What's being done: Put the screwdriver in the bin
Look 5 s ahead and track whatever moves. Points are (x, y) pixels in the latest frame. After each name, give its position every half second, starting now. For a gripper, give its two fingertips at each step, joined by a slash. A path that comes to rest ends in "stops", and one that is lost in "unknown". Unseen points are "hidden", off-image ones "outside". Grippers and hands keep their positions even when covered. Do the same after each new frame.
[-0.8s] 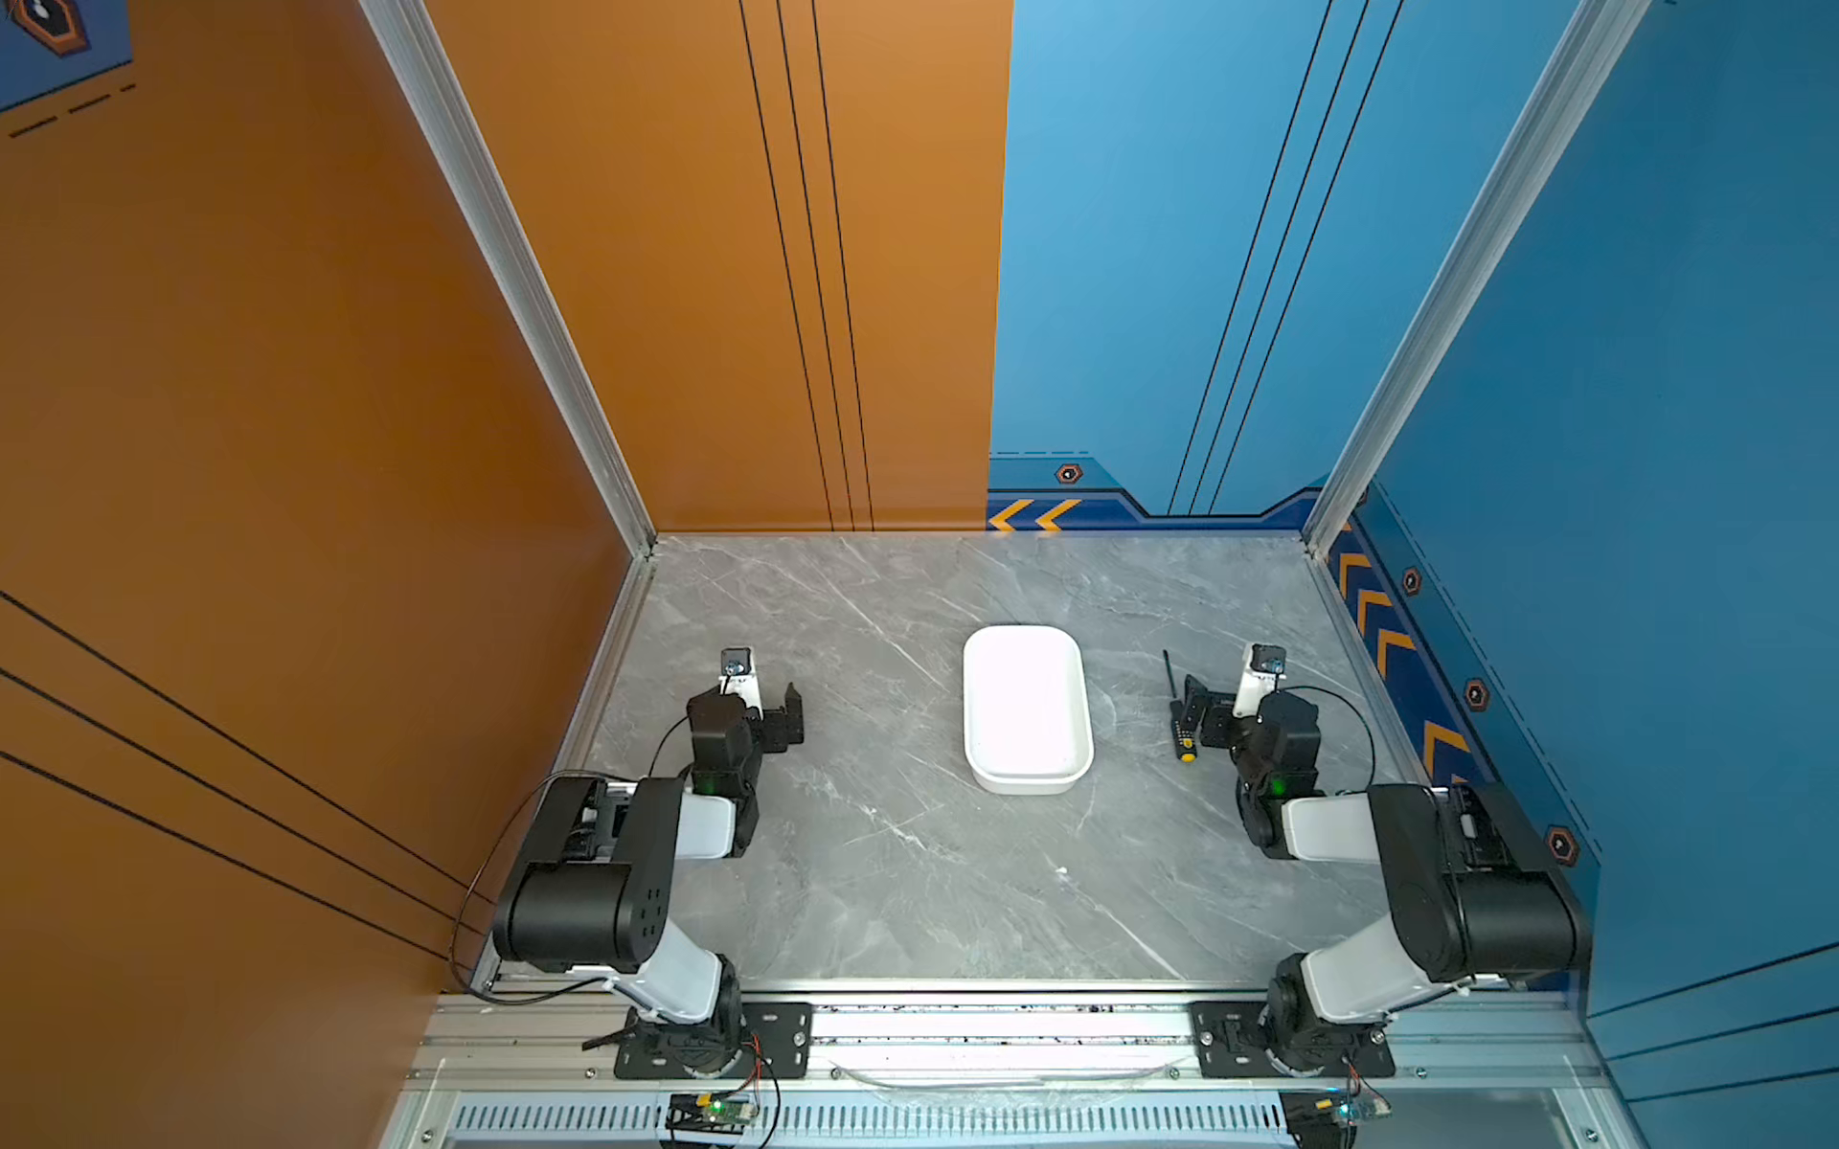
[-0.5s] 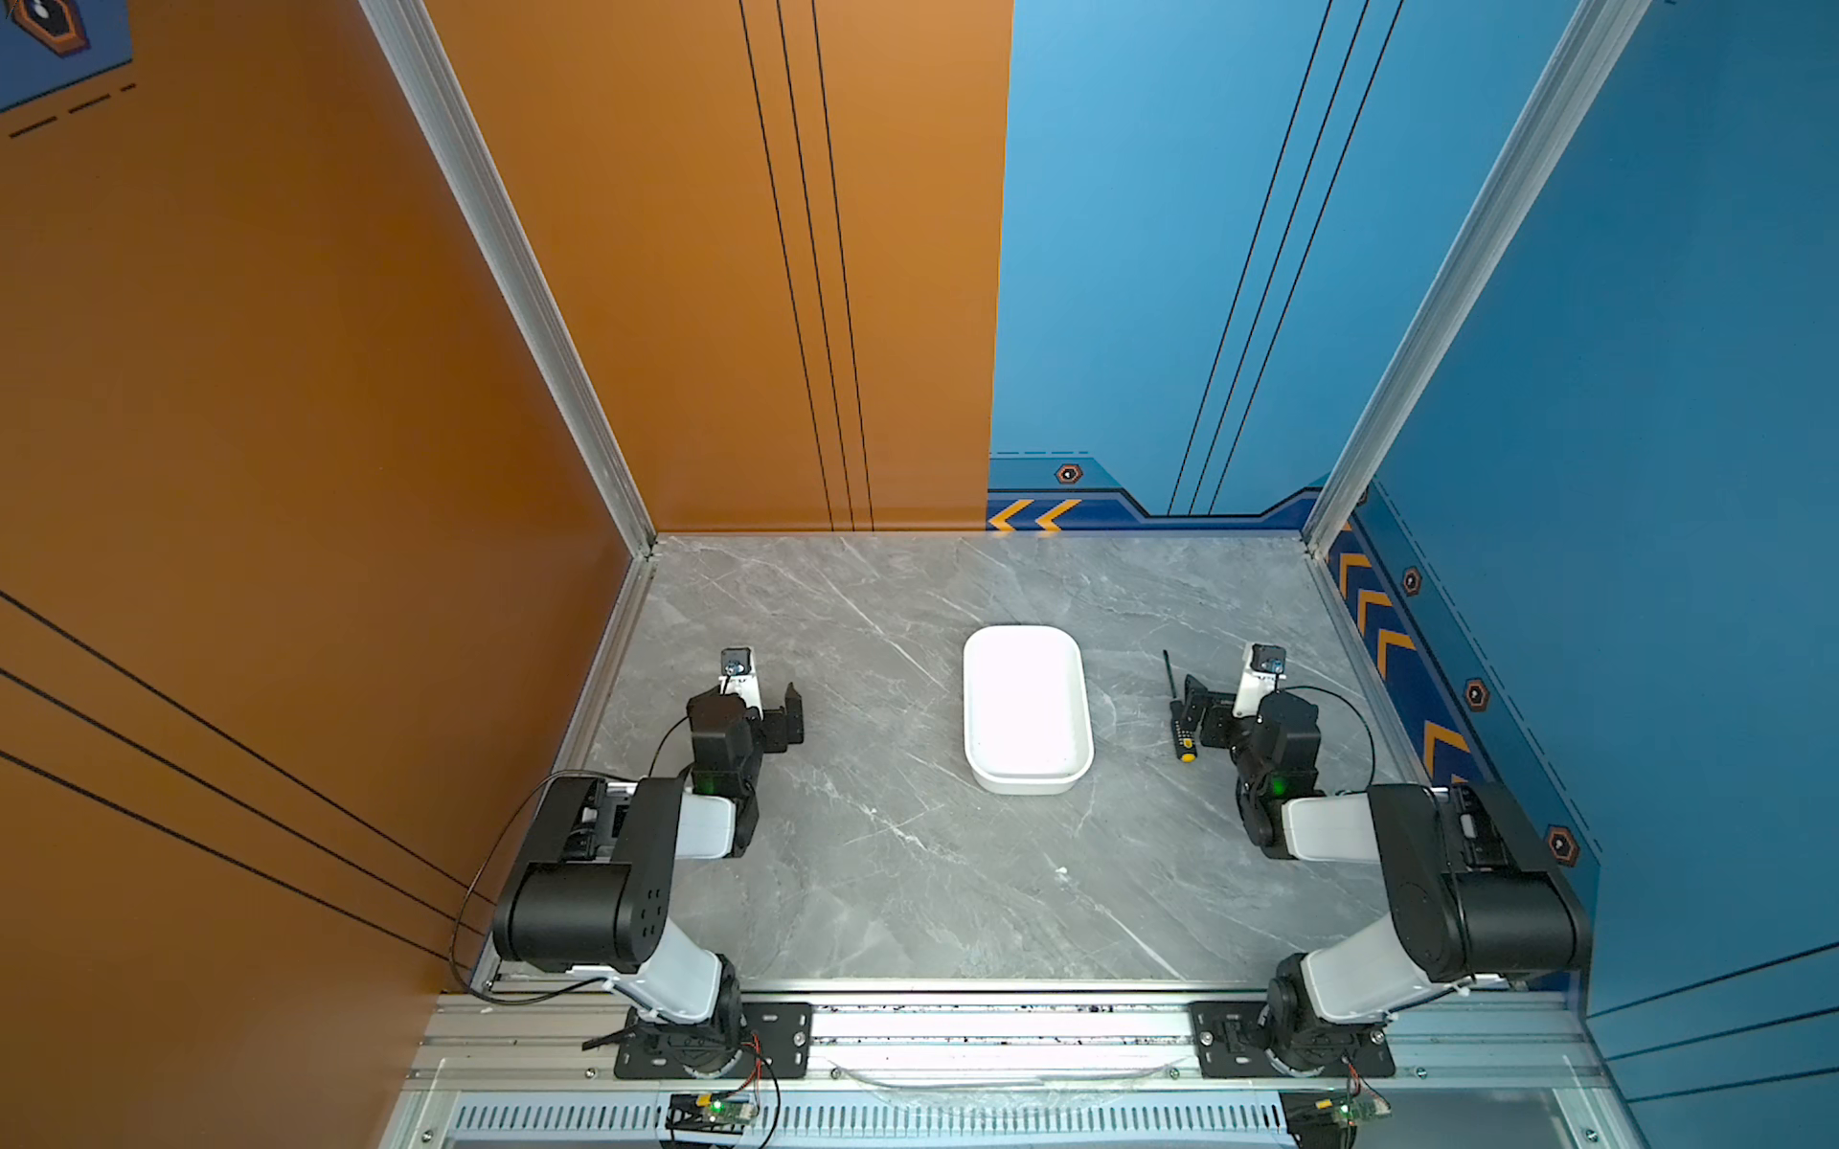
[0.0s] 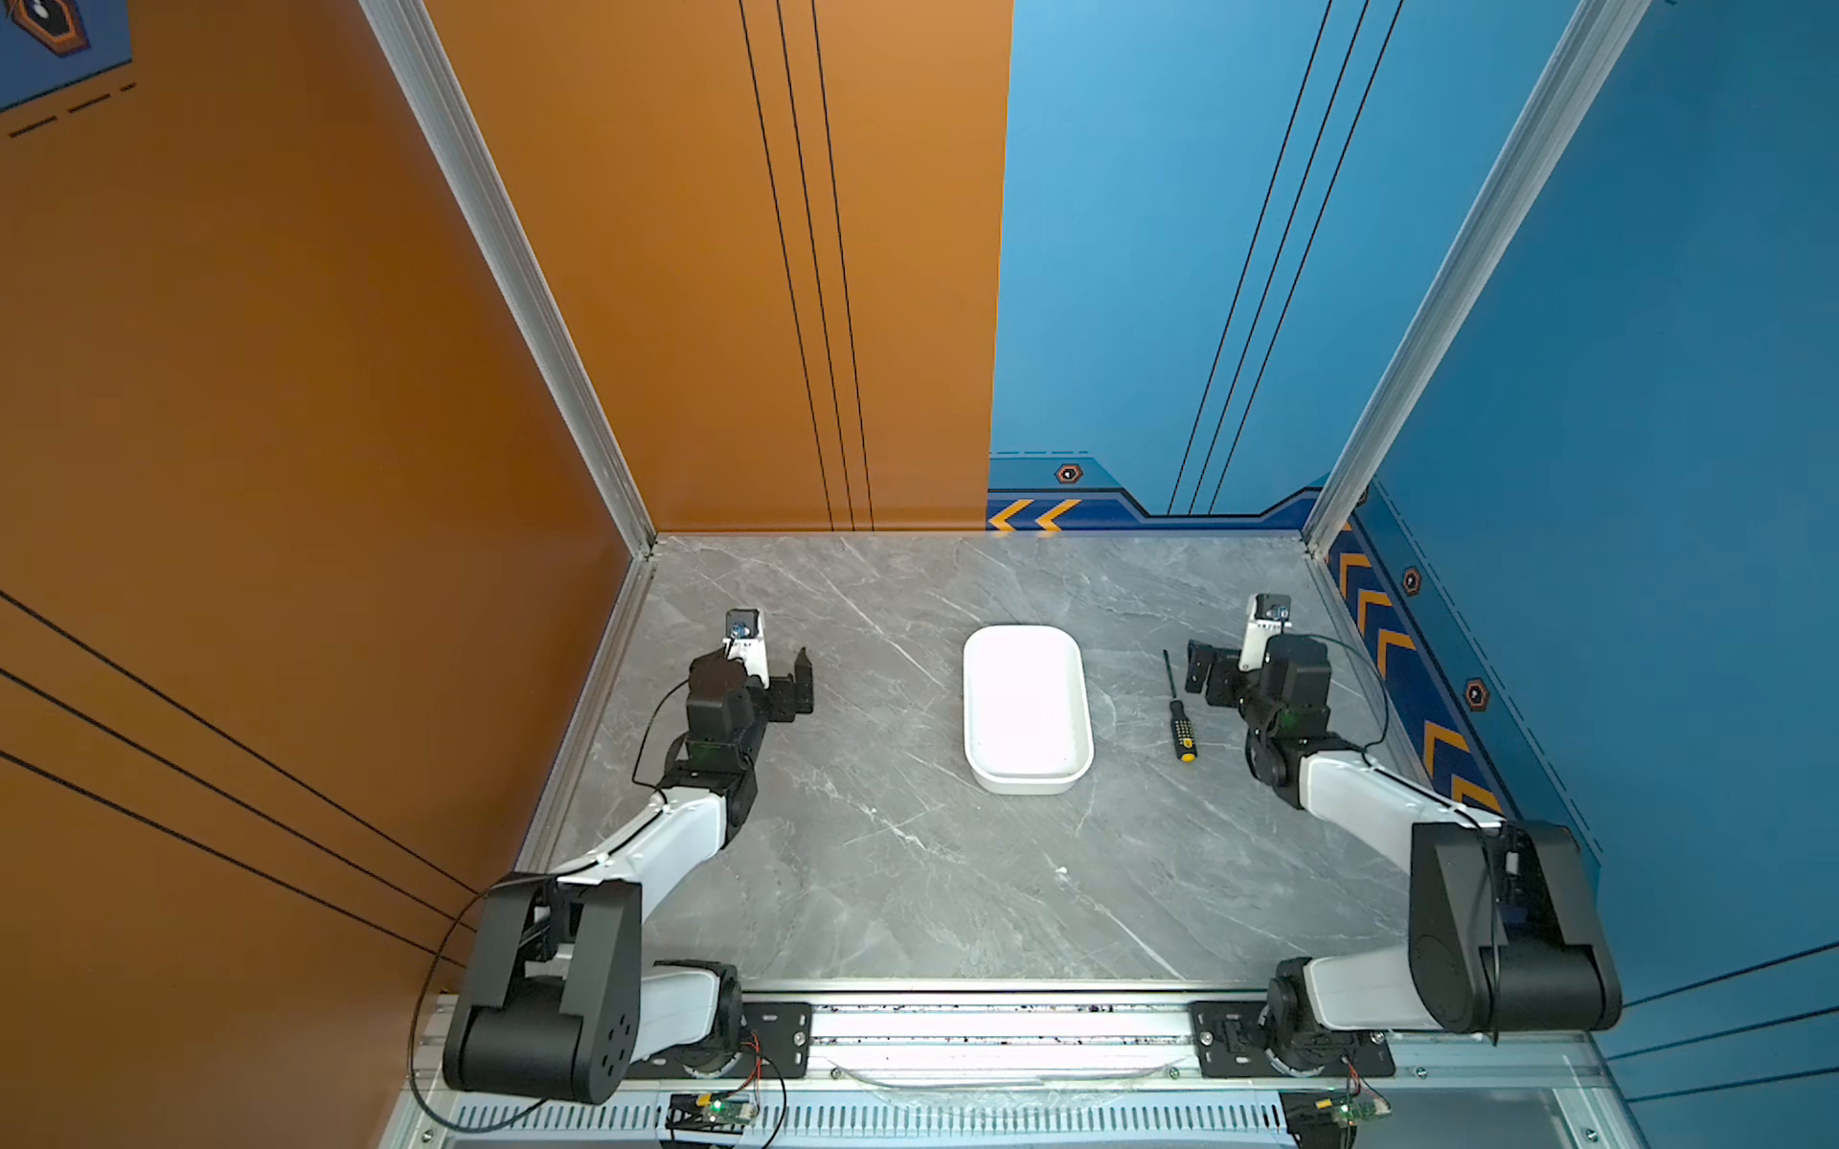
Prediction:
black and yellow screwdriver: (1178, 712) (1178, 712) (1178, 712) (1178, 712) (1178, 712) (1174, 711) (1169, 710) (1166, 707) (1150, 680) (1073, 661) (1033, 688)
left gripper: (808, 664)/(802, 646) (864, 656)/(854, 643) (908, 666)/(896, 655) (935, 702)/(923, 690) (943, 715)/(932, 704) stops
right gripper: (1187, 678)/(1190, 643) (1164, 697)/(1188, 679) (1146, 717)/(1194, 717) (1143, 727)/(1201, 732) (1147, 732)/(1197, 736) (1154, 737)/(1190, 738) (1160, 738)/(1183, 738) (1158, 736)/(1181, 736) (1143, 712)/(1167, 712) (1066, 699)/(1089, 699) (1026, 723)/(1049, 723)

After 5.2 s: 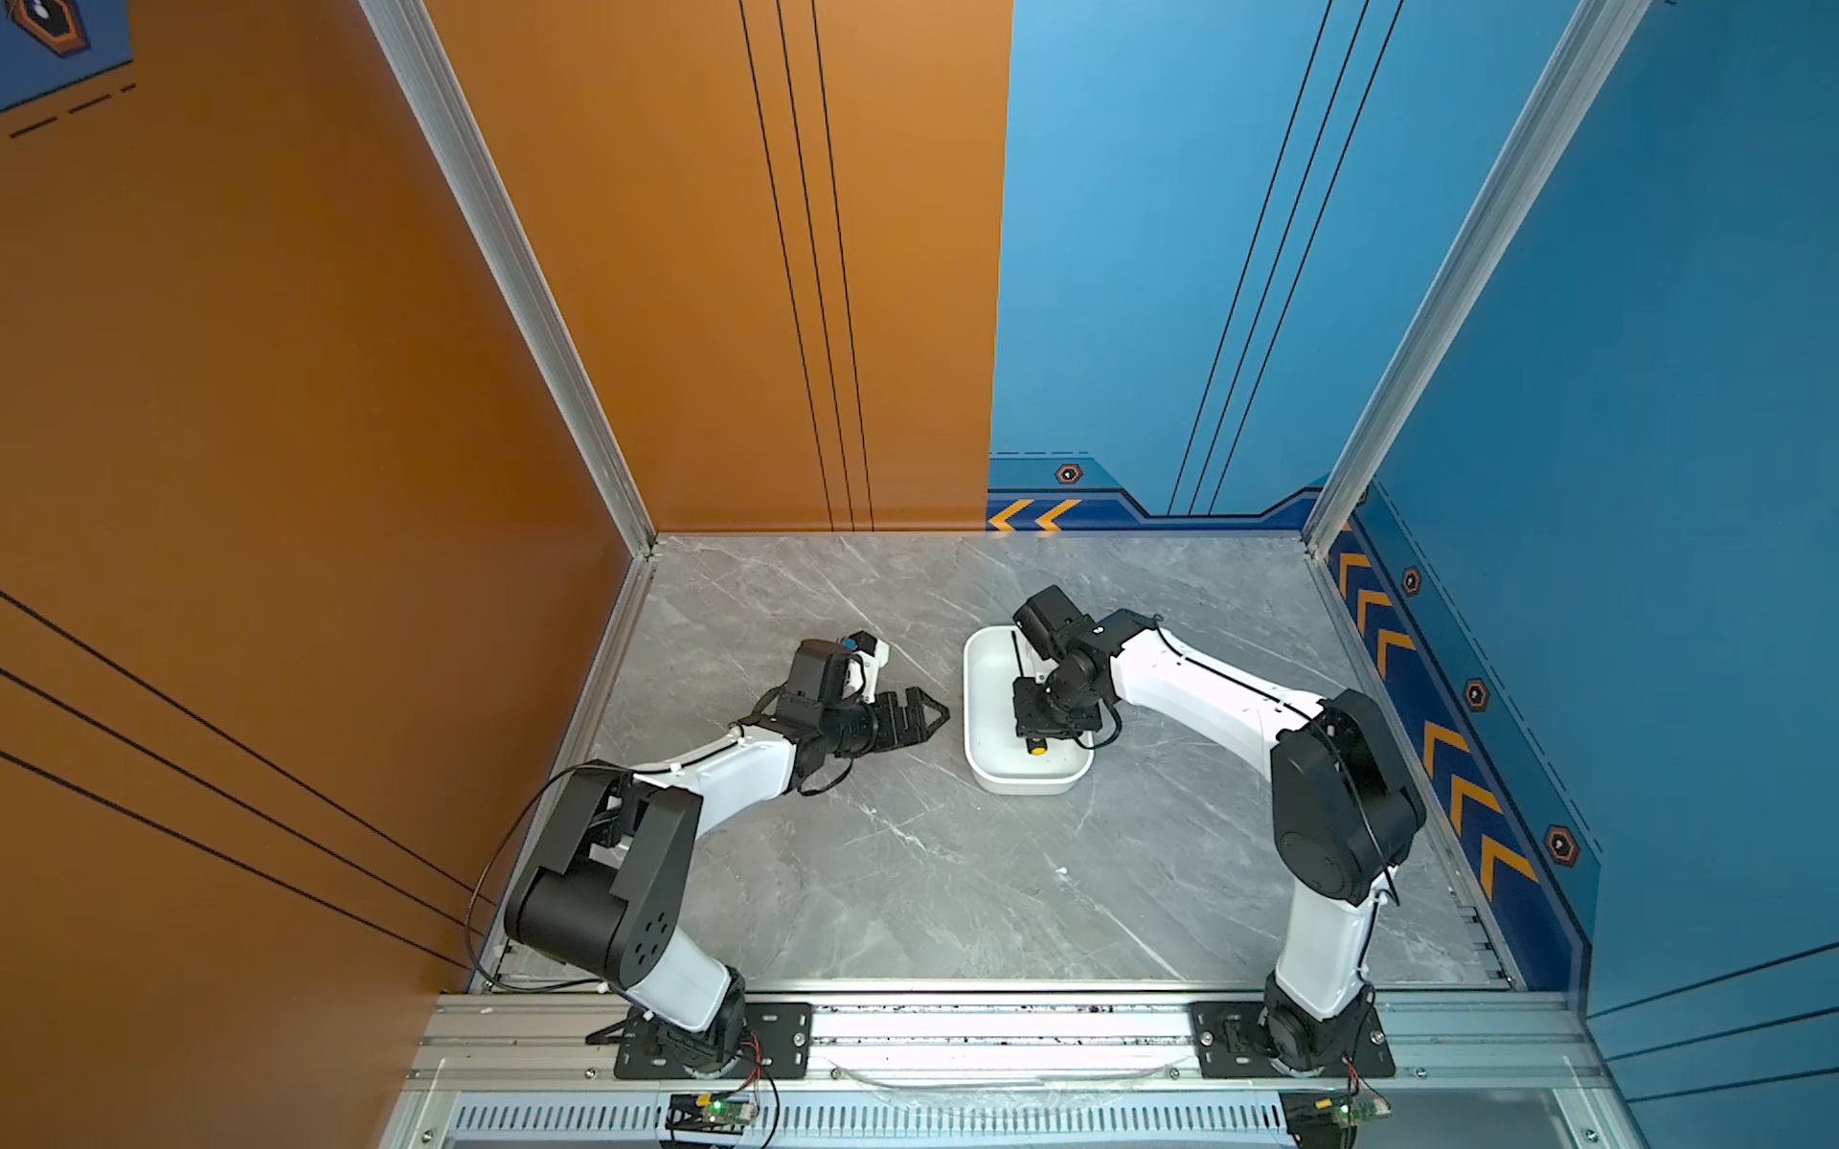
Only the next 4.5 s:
left gripper: (951, 712)/(940, 701) (951, 712)/(940, 701) (948, 710)/(937, 701) (945, 712)/(937, 701) (945, 715)/(934, 703) (927, 697)/(915, 686) (834, 648)/(821, 635) (760, 687)/(752, 673) (776, 692)/(770, 677) (810, 701)/(805, 687)
right gripper: (1020, 732)/(1043, 732) (1023, 747)/(1046, 747) (1017, 744)/(1040, 744) (1011, 741)/(1034, 741) (1006, 739)/(1043, 739) (1022, 699)/(1062, 697) (1139, 635)/(1154, 616) (1210, 697)/(1216, 669) (1206, 716)/(1211, 679) (1181, 721)/(1184, 684)

